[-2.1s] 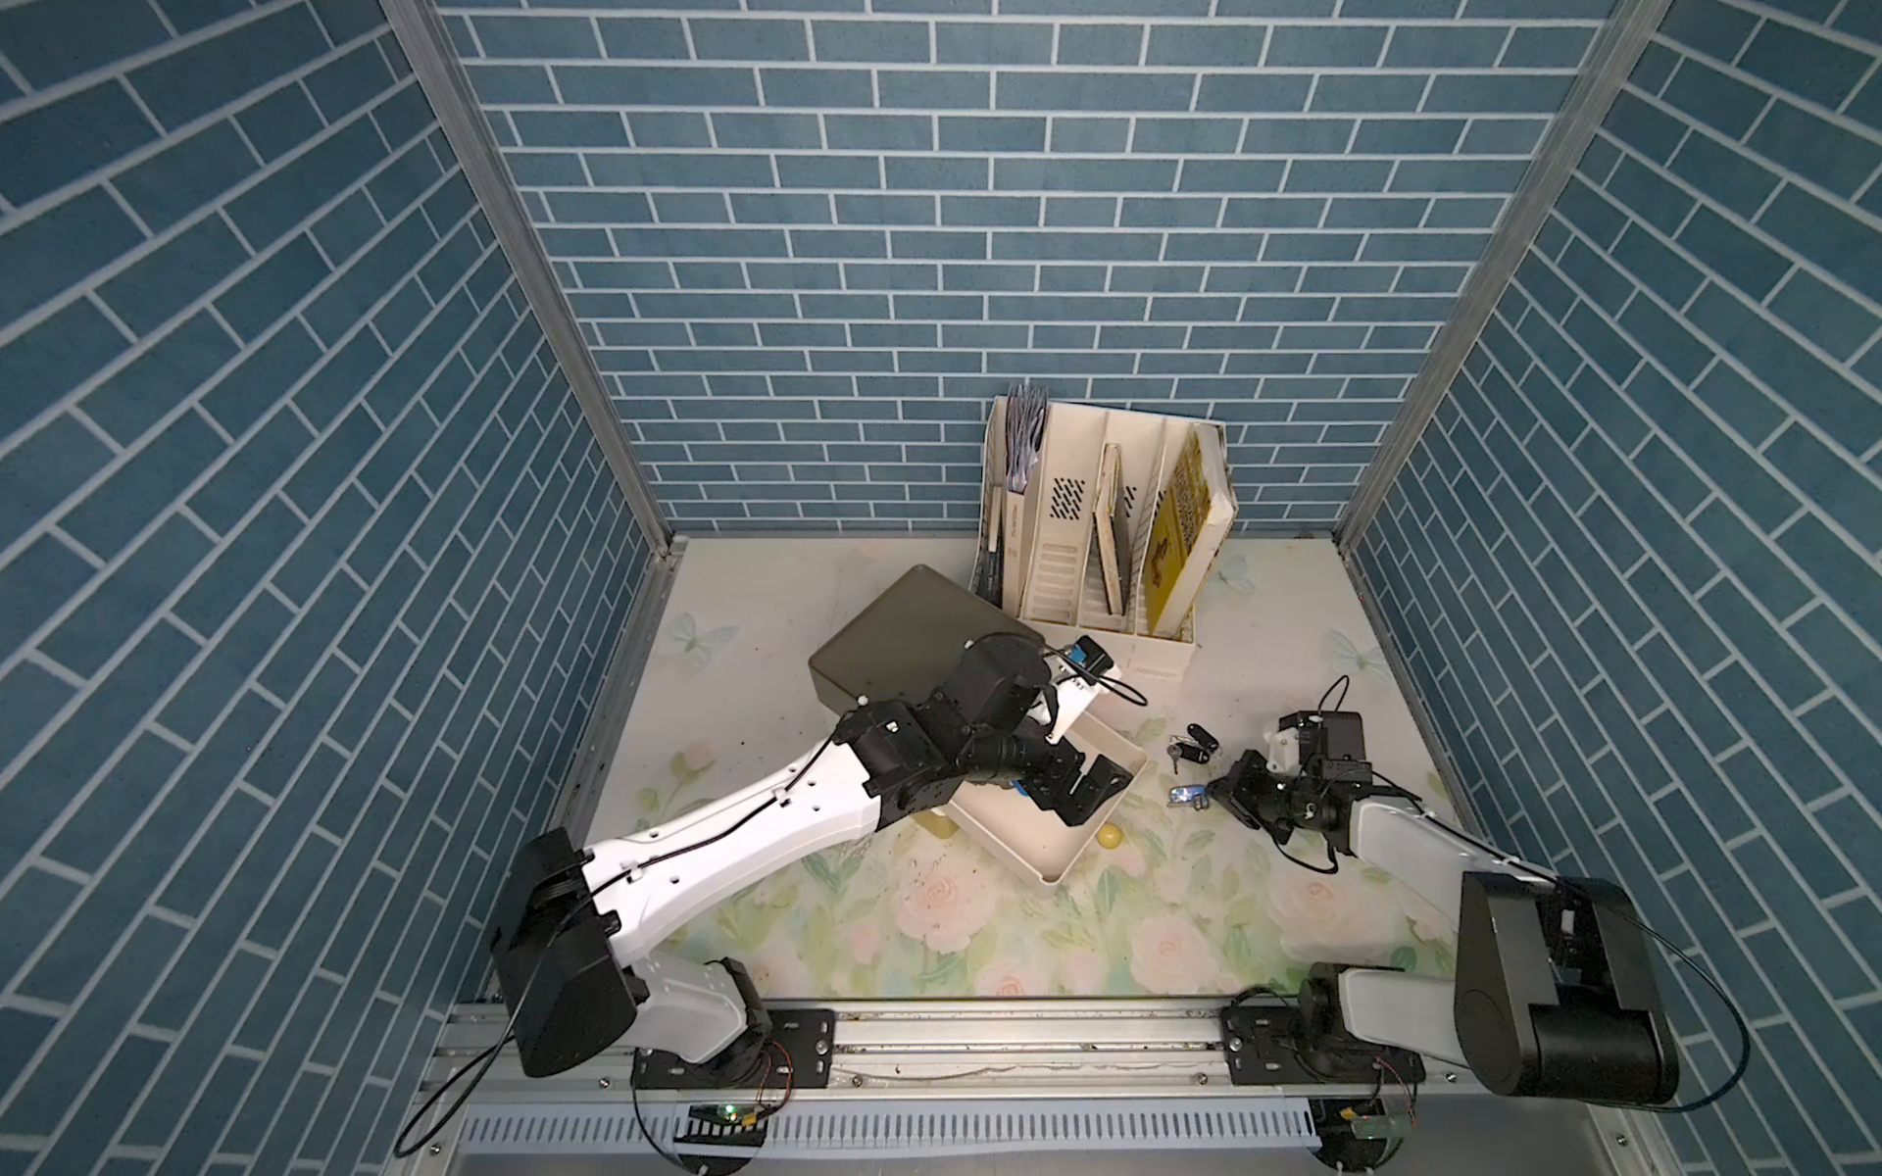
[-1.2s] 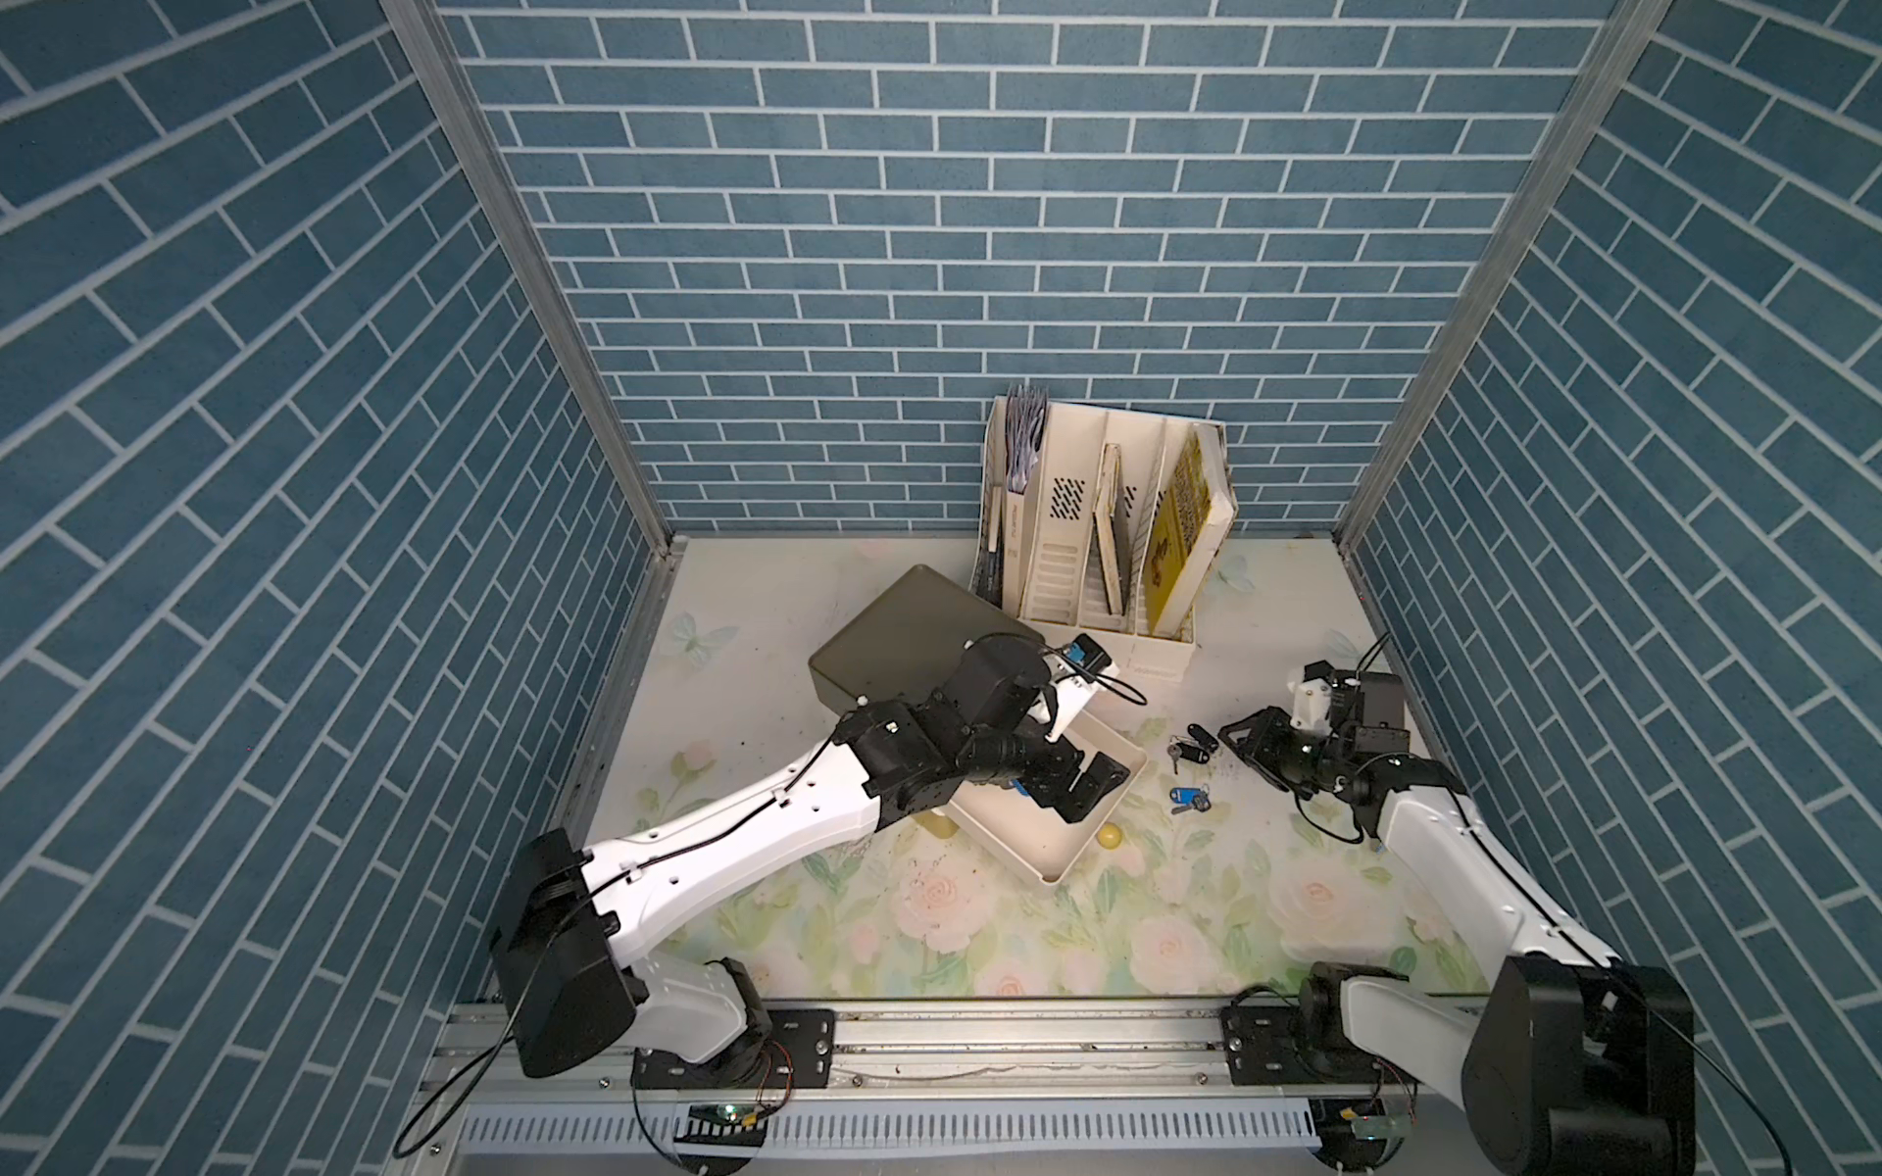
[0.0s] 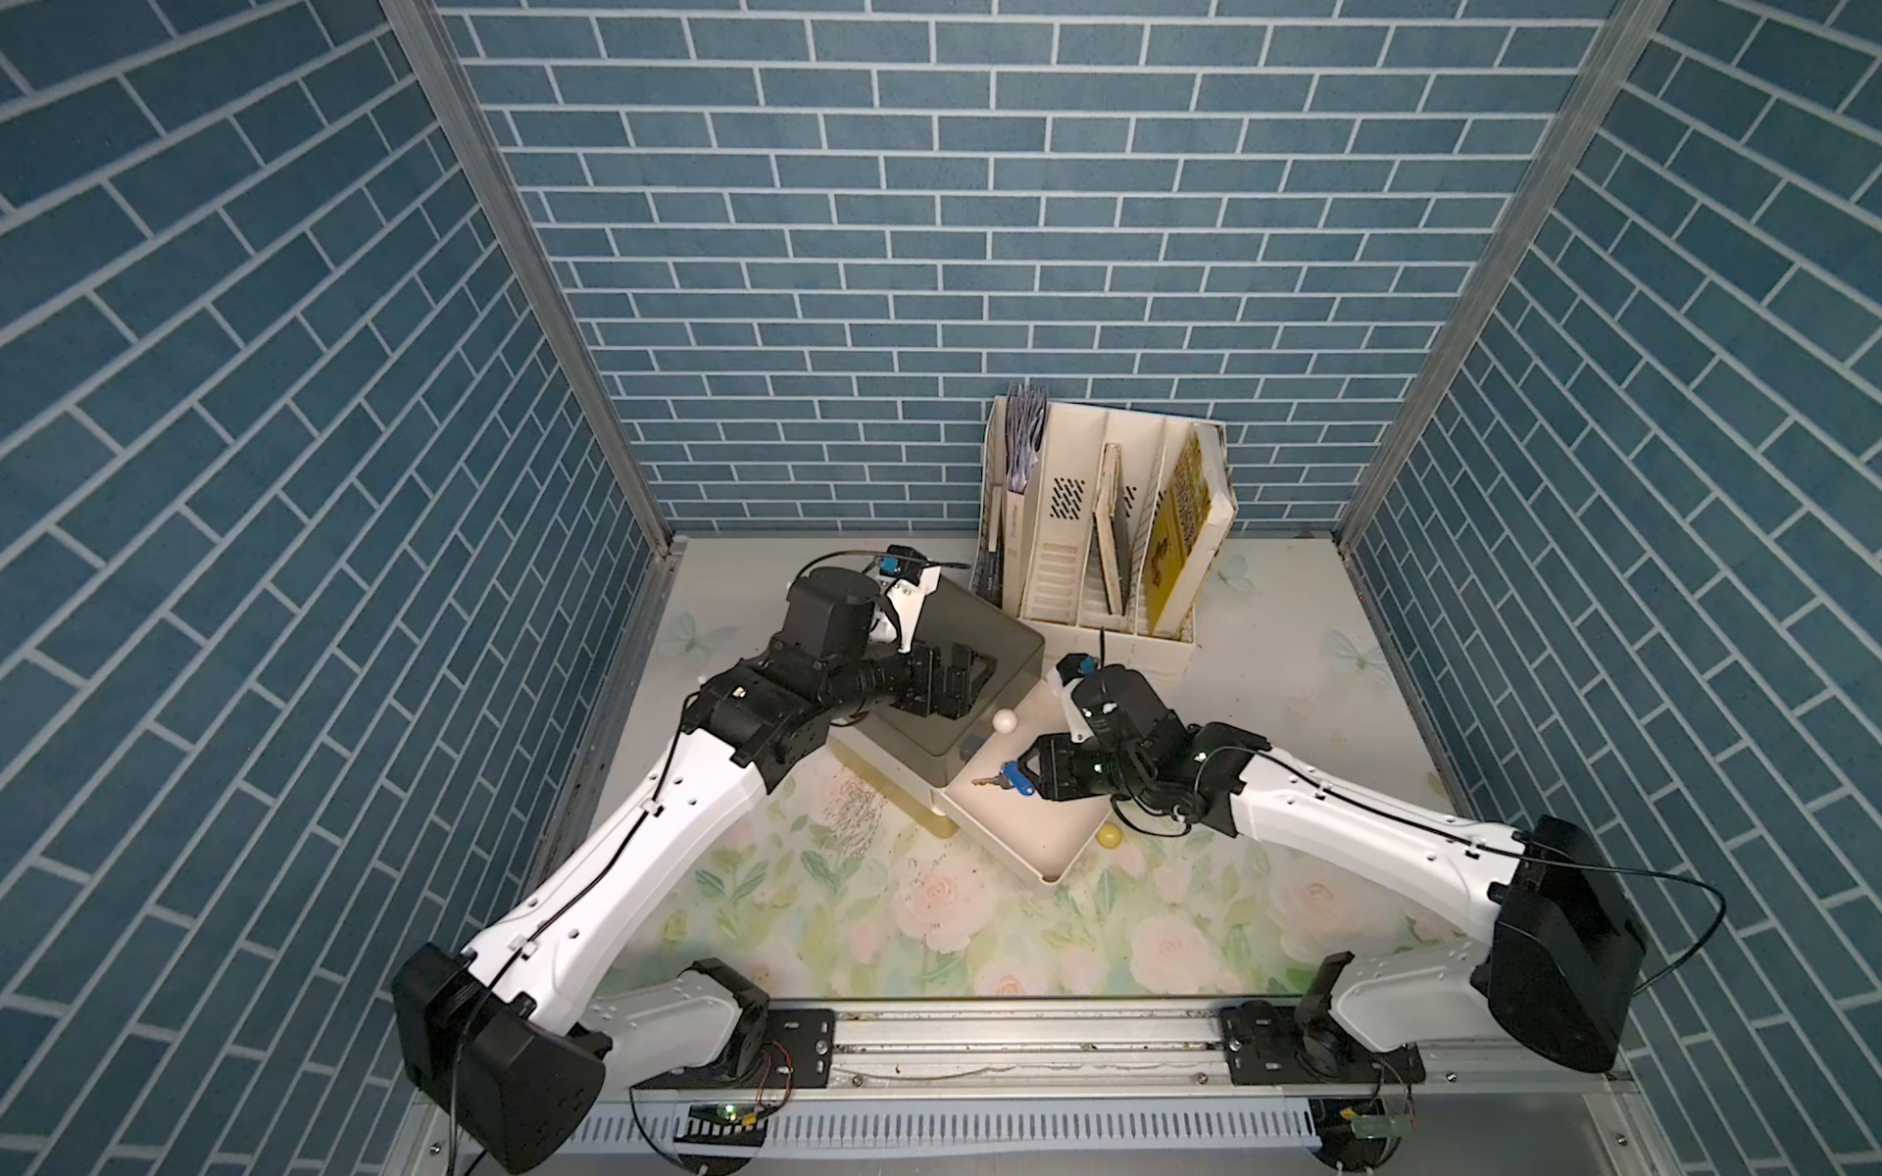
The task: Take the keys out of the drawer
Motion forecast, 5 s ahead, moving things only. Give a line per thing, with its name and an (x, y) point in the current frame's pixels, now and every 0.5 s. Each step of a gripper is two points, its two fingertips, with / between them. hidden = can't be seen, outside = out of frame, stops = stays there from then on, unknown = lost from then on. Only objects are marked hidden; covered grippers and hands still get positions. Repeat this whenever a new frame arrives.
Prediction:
keys with blue tag: (1009, 779) (1009, 779) (1009, 779) (1009, 779) (1027, 777) (1058, 774) stops
robot's right gripper: (1018, 763)/(1045, 761) (1001, 768)/(1032, 764) (993, 774)/(1026, 767) (1006, 774)/(1030, 769) (1040, 772)/(1055, 770) (1052, 752)/(1077, 751) (1048, 755)/(1071, 756) (1049, 757)/(1072, 757) (1044, 744)/(1063, 744) stops

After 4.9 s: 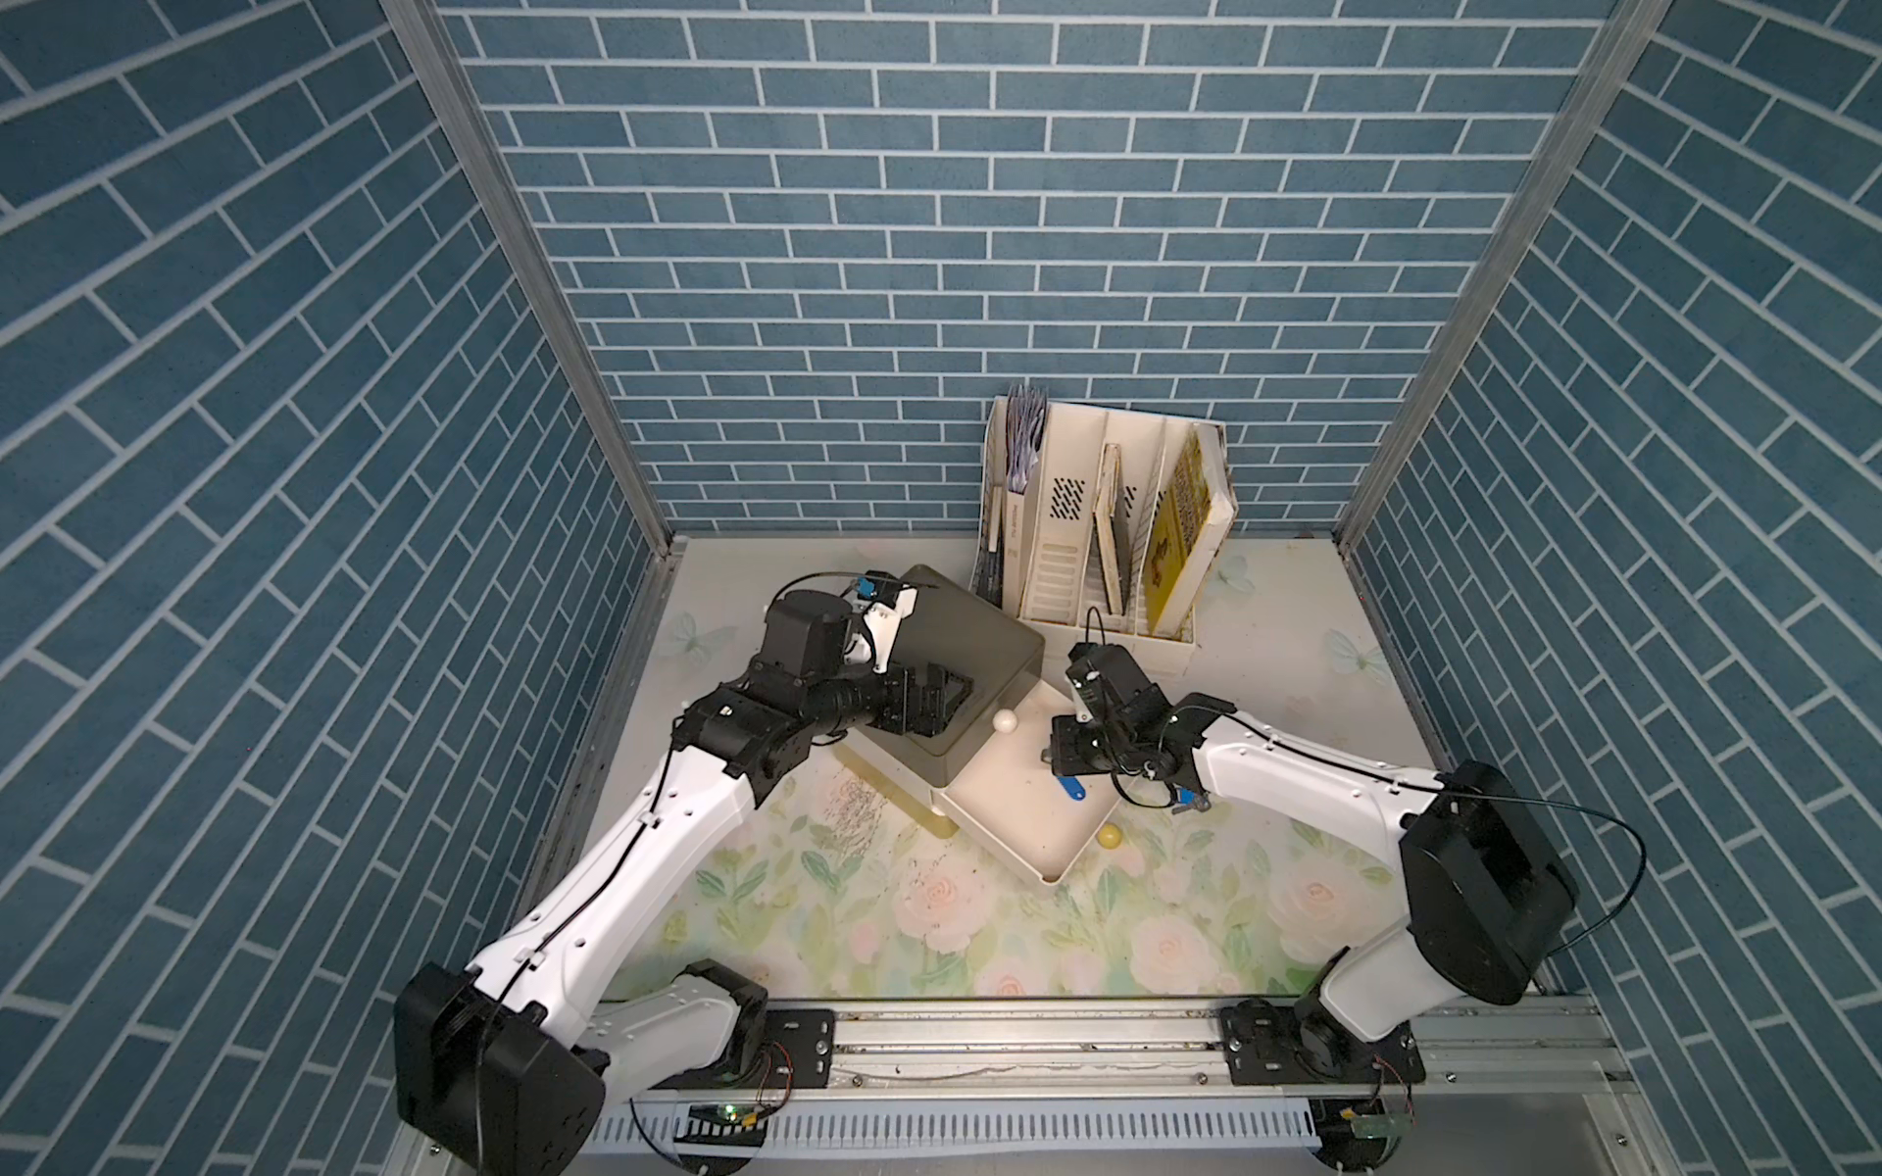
keys with blue tag: (1064, 776) (1064, 776) (1064, 776) (1064, 776) (1066, 778) (1064, 752) (1097, 732) (1163, 738) (1173, 790) (1173, 844) (1169, 833)
robot's left gripper: (906, 670)/(970, 685) (905, 663)/(969, 679) (909, 663)/(973, 678) (910, 661)/(973, 677) (908, 664)/(972, 680) (907, 663)/(971, 679) (921, 658)/(982, 678) (991, 680)/(1049, 715) (1051, 725)/(1108, 771) (1069, 744)/(1126, 794) (1069, 741)/(1127, 790)
robot's right gripper: (1055, 745)/(1055, 745) (1057, 689)/(1057, 689) (1053, 746)/(1077, 746) (1047, 760)/(1071, 760) (1054, 755)/(1056, 755) (1061, 732)/(1061, 732) (1083, 678)/(1083, 678) (1163, 699)/(1163, 699) (1195, 782)/(1195, 782) (1180, 825)/(1180, 825) (1170, 813)/(1170, 813)

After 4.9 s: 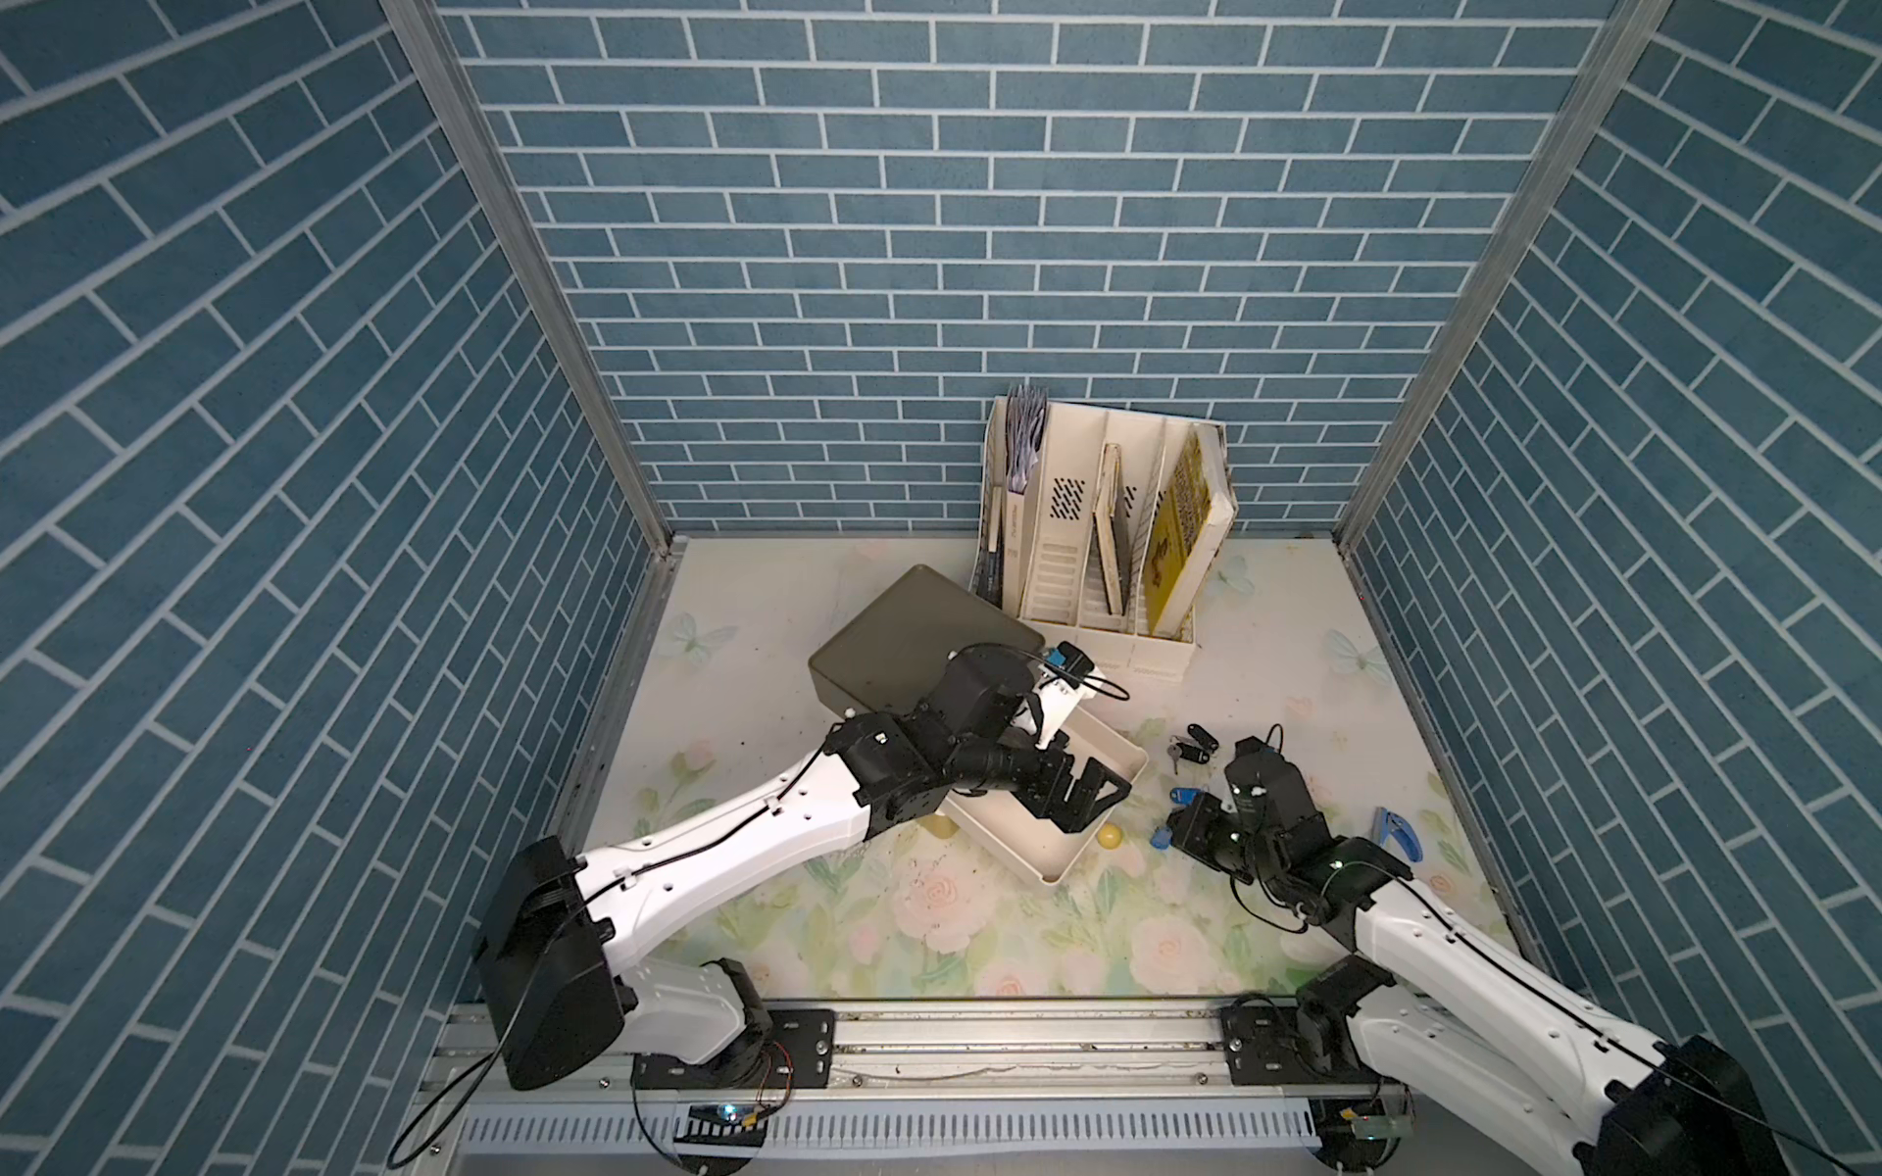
white drawer with yellow knob: (1044, 782) (1044, 782) (1044, 782) (1044, 782) (1044, 782) (1044, 782) (1044, 782) (1035, 775) (1026, 768) (1010, 757) (985, 738)
robot's left gripper: (1069, 742)/(1127, 791) (1071, 738)/(1130, 787) (1071, 741)/(1130, 789) (1072, 743)/(1131, 790) (1074, 728)/(1134, 776) (1030, 671)/(1100, 717) (924, 633)/(999, 653) (924, 653)/(992, 668) stops
robot's right gripper: (1169, 818)/(1169, 818) (1194, 805)/(1194, 805) (1208, 800)/(1208, 800) (1205, 791)/(1211, 796) (1205, 755)/(1216, 764) (1171, 763)/(1187, 776) (1136, 792)/(1154, 802) (1122, 819)/(1139, 829) (1104, 818)/(1123, 828) (1083, 790)/(1100, 800) (1054, 768)/(1072, 776)

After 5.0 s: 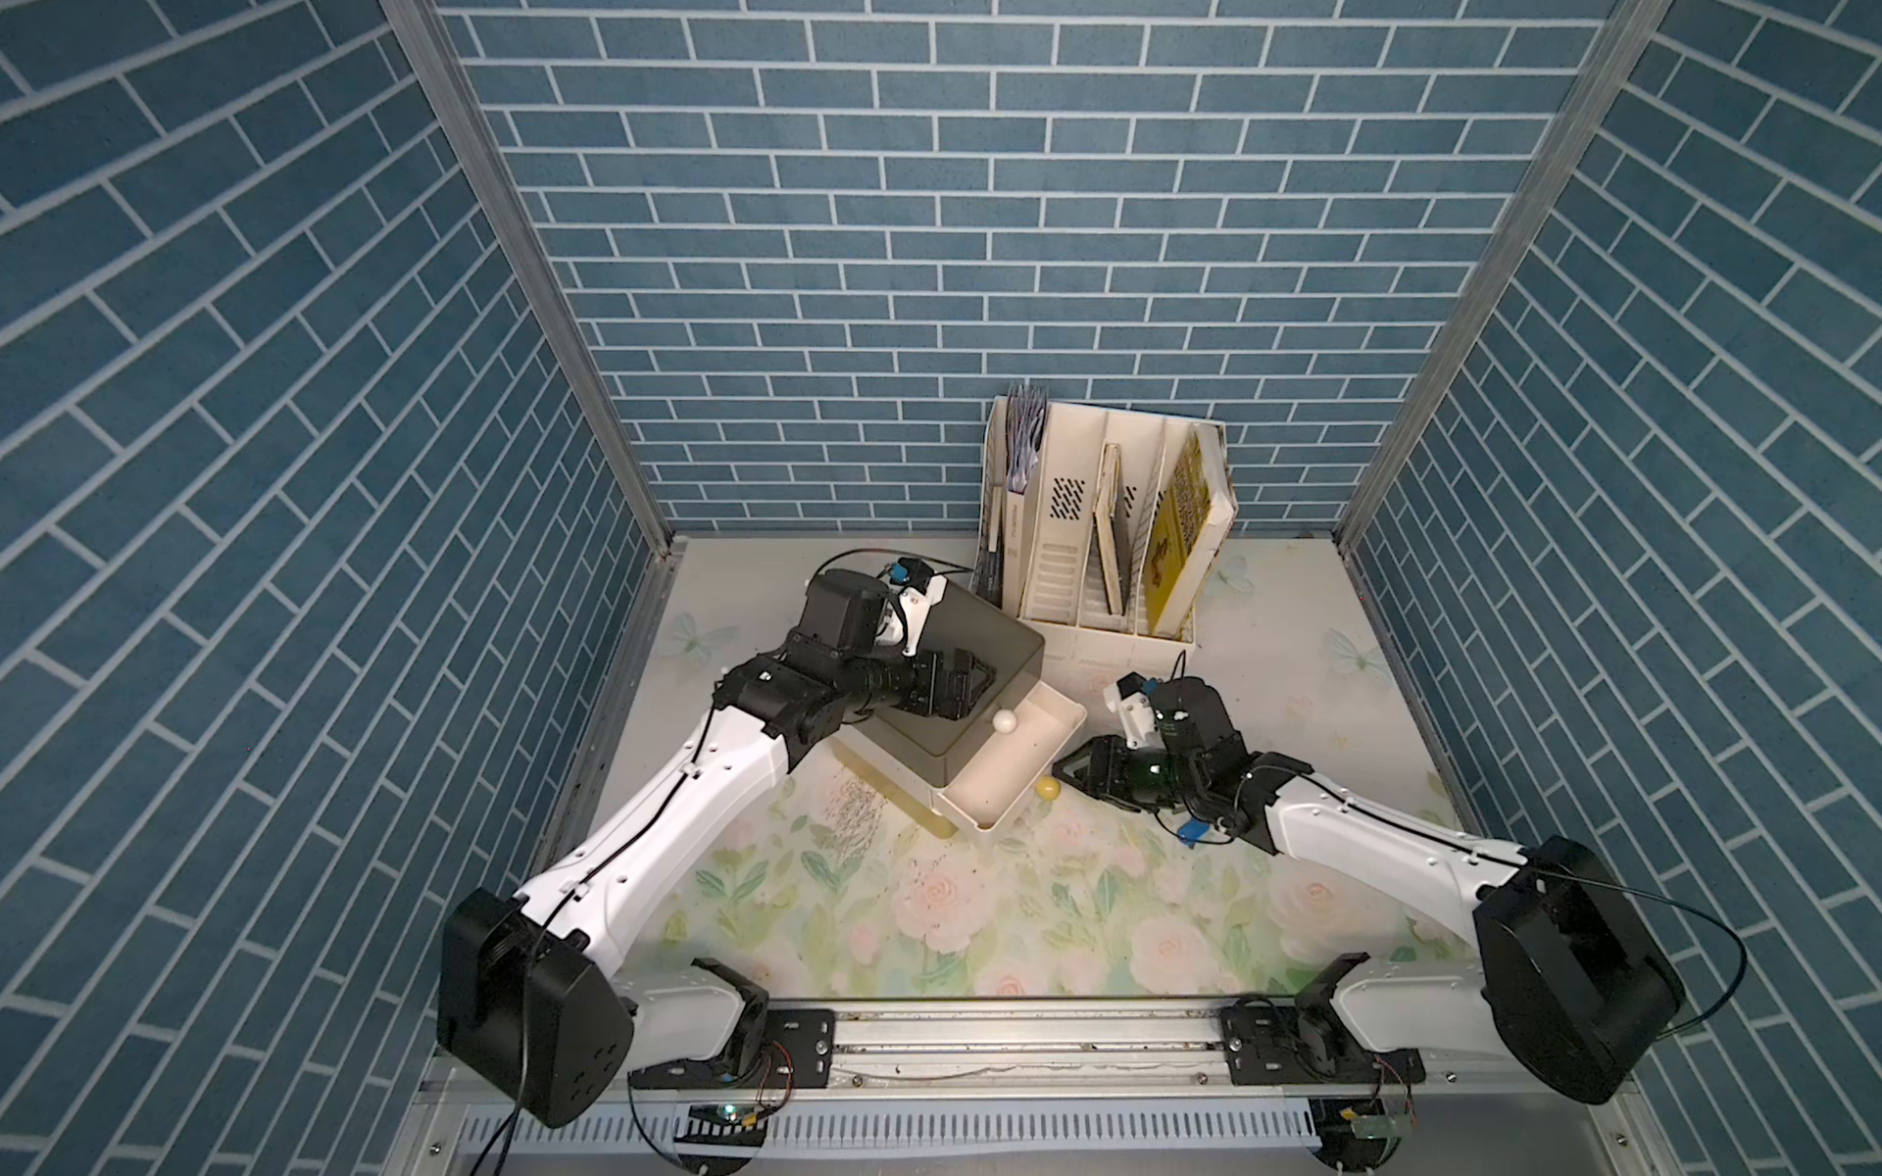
white drawer with yellow knob: (985, 738) (968, 723) (948, 710) stops
robot's right gripper: (1054, 768)/(1072, 776) (1035, 747)/(1052, 755) (1017, 733)/(1033, 741) (1010, 733)/(1026, 741) (1039, 732)/(1055, 740) (1011, 798)/(1030, 807) (993, 784)/(1011, 794) (993, 776)/(1010, 786) (991, 776)/(1005, 784) (993, 774)/(1001, 779) (1009, 782)/(1016, 787)

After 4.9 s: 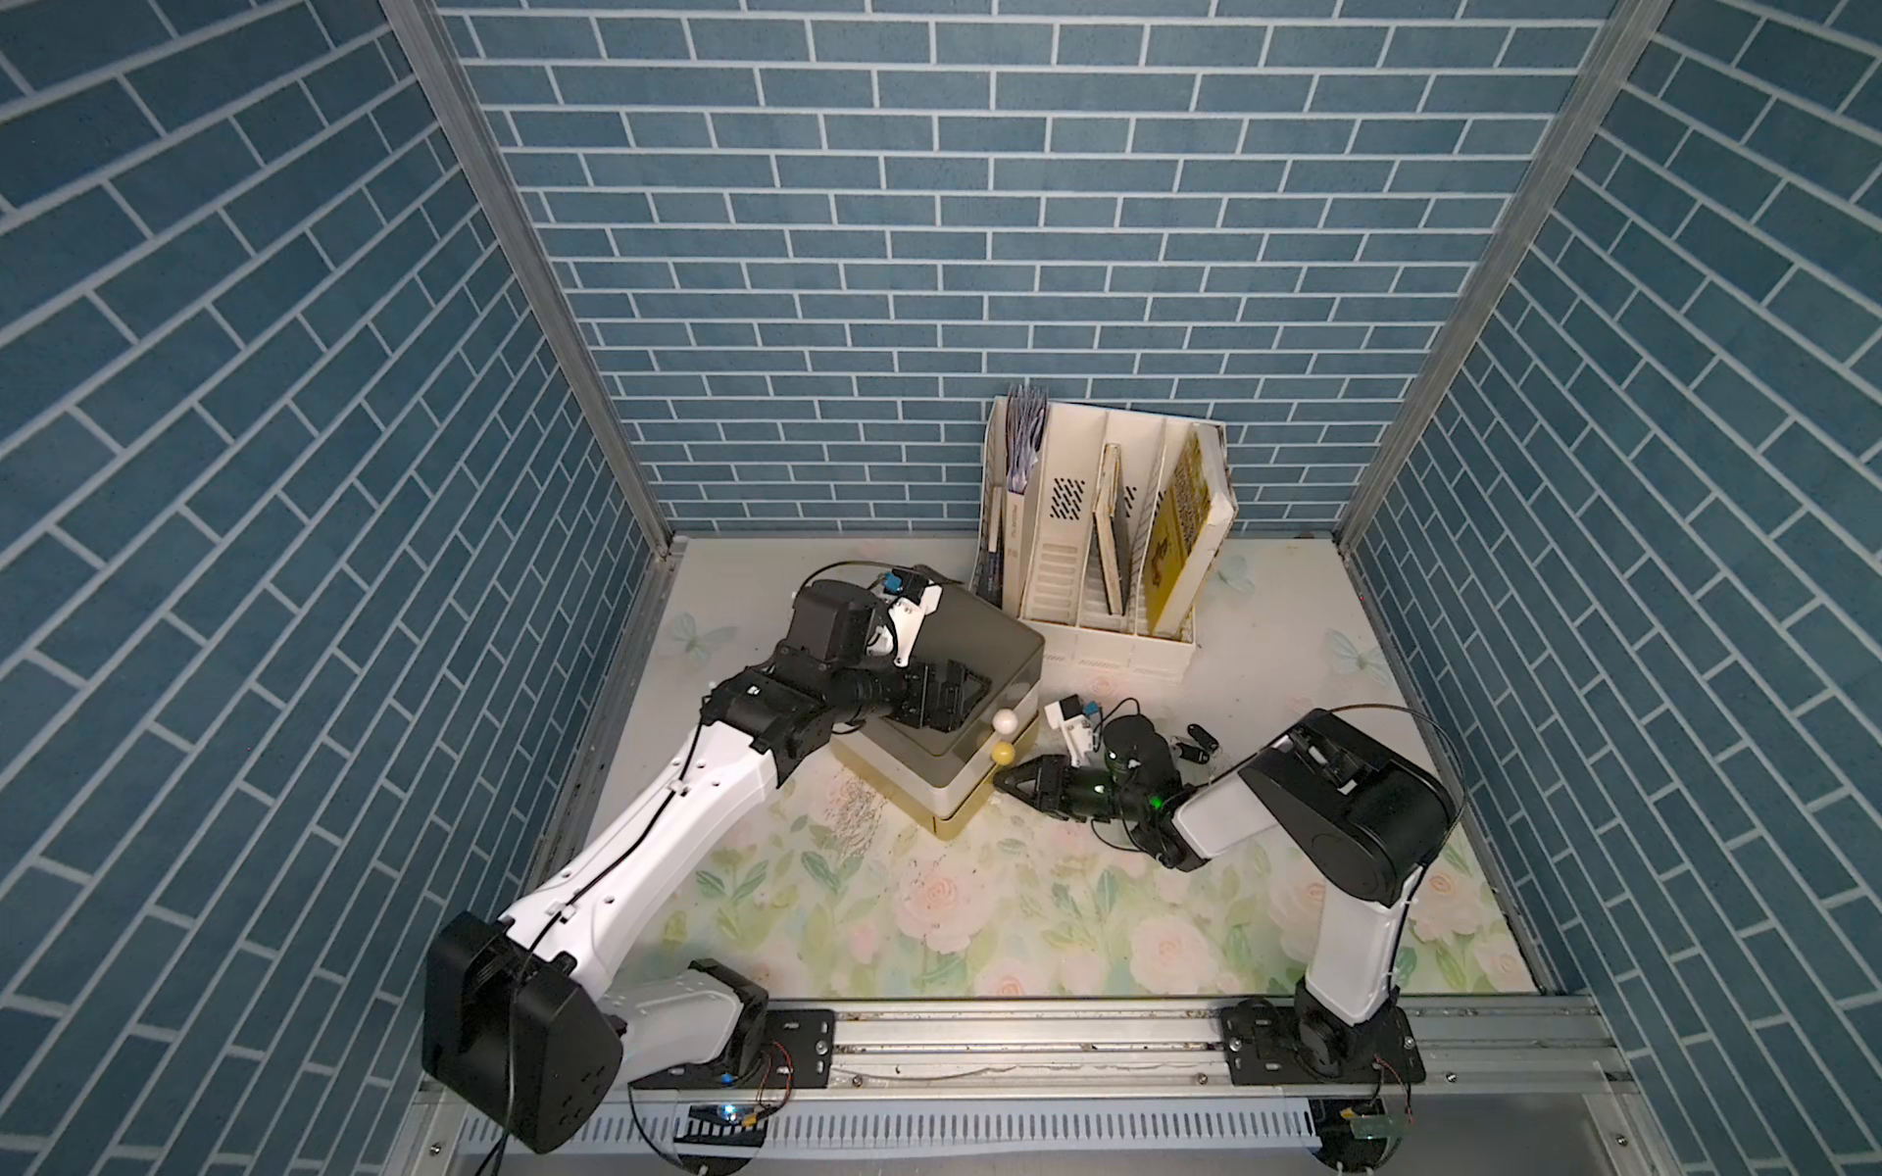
yellow drawer with dark knob: (944, 741) (991, 776) (1022, 794) (1036, 802) stops
key with red tag: hidden (1006, 794) (1037, 811) (1051, 819) stops
key with red and white tag: hidden (976, 779) (1007, 795) (1021, 802) stops
robot's right gripper: (999, 776)/(1007, 781) (1049, 810)/(1057, 814) (1090, 833)/(1098, 837) (1102, 837)/(1110, 841) (1112, 848)/(1126, 855) (1106, 749)/(1128, 751) (1065, 774)/(1092, 770) (1055, 797)/(1084, 790) (1054, 802)/(1082, 794) stops

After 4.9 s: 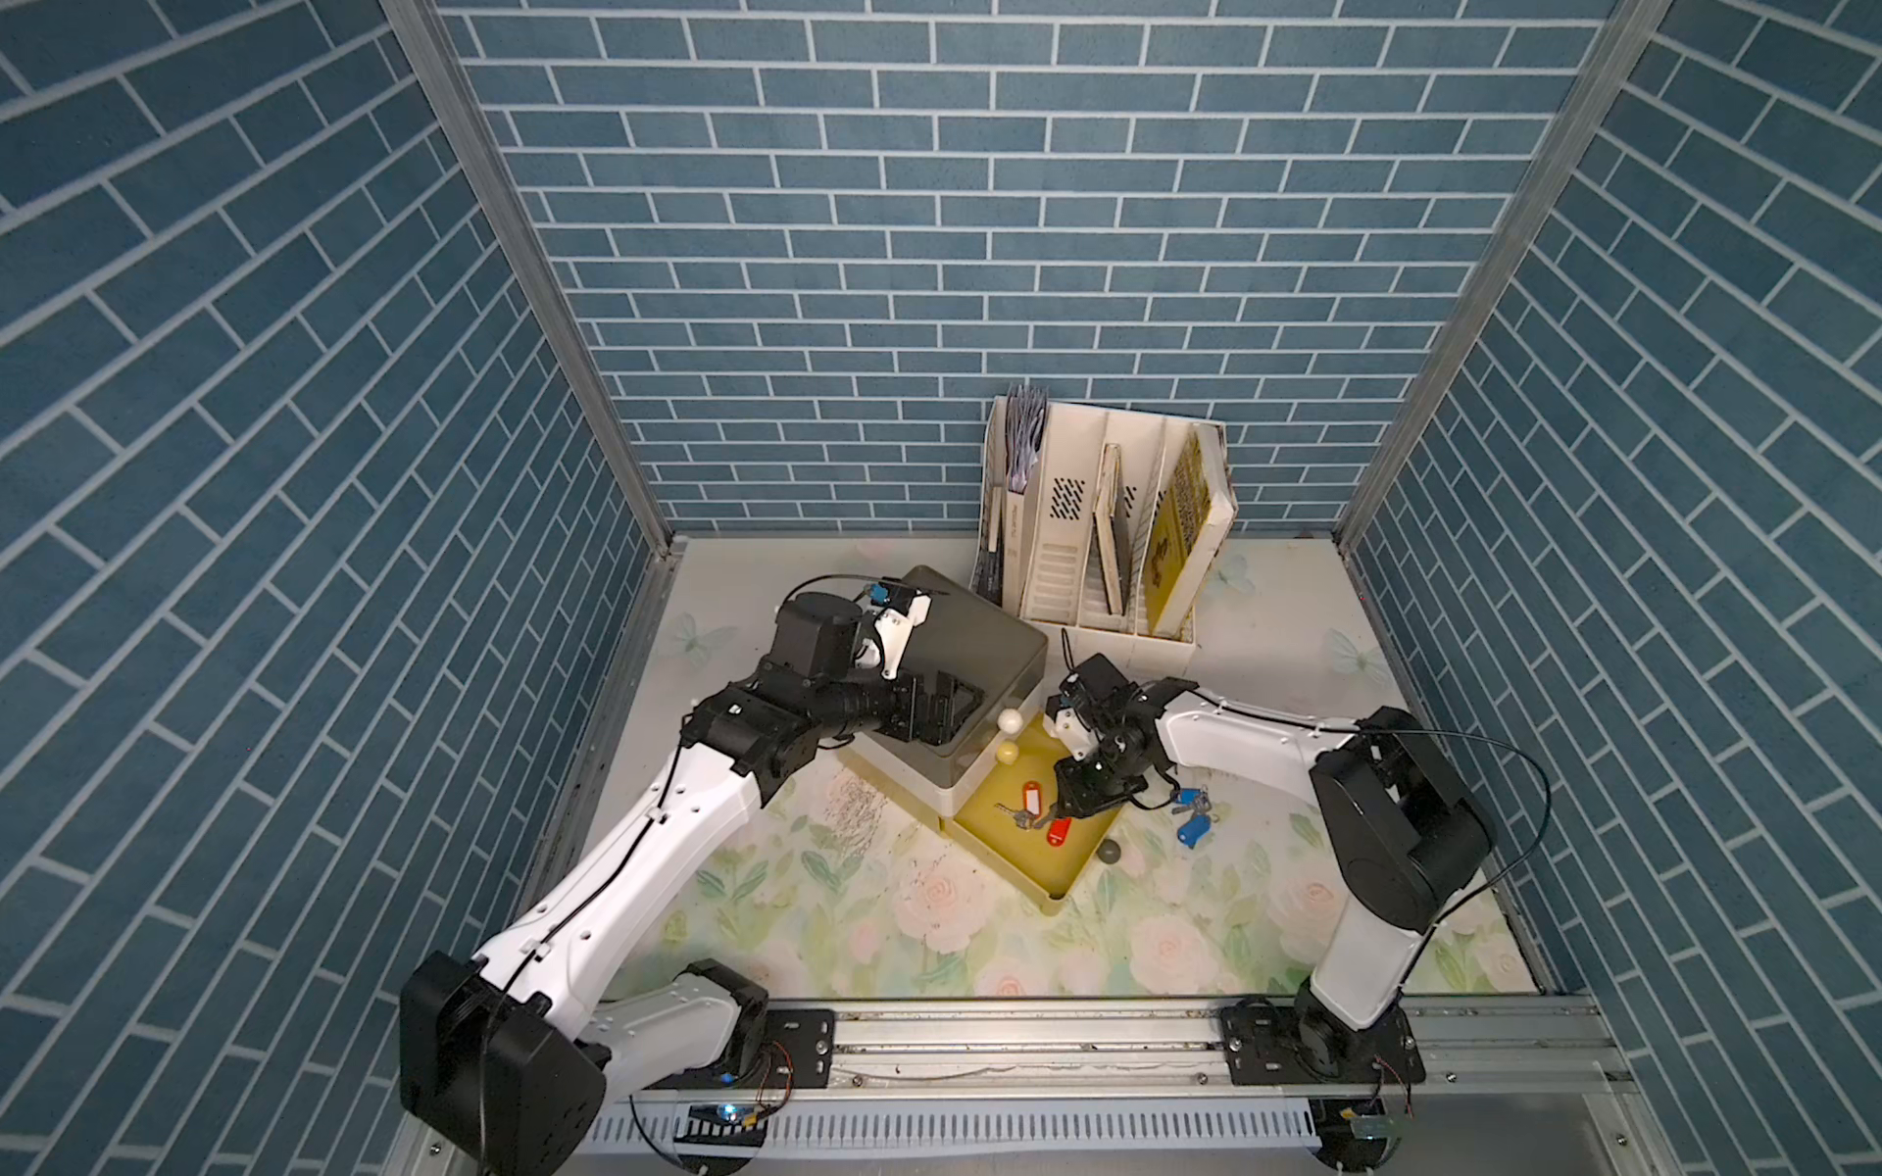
key with red tag: (1053, 826) (1055, 817) (1057, 808) (1064, 792) (1076, 767) (1089, 741) (1107, 719) (1131, 702) (1156, 685) (1174, 685) (1185, 685)
robot's left gripper: (918, 679)/(981, 696) (918, 680)/(980, 697) (918, 680)/(980, 698) (918, 680)/(981, 697) (921, 675)/(984, 692) (930, 641)/(992, 657) (931, 631)/(993, 648) (935, 643)/(995, 658) (941, 650)/(1001, 666) (962, 662)/(1020, 681) (974, 669)/(1032, 690)
robot's right gripper: (1058, 807)/(1075, 803) (1062, 806)/(1068, 804) (1064, 804)/(1064, 804) (1071, 783)/(1071, 783) (1080, 765)/(1080, 765) (1088, 720)/(1088, 720) (1104, 695)/(1104, 695) (1147, 673)/(1147, 673) (1165, 666)/(1165, 666) (1187, 662)/(1187, 662) (1193, 666)/(1193, 666)

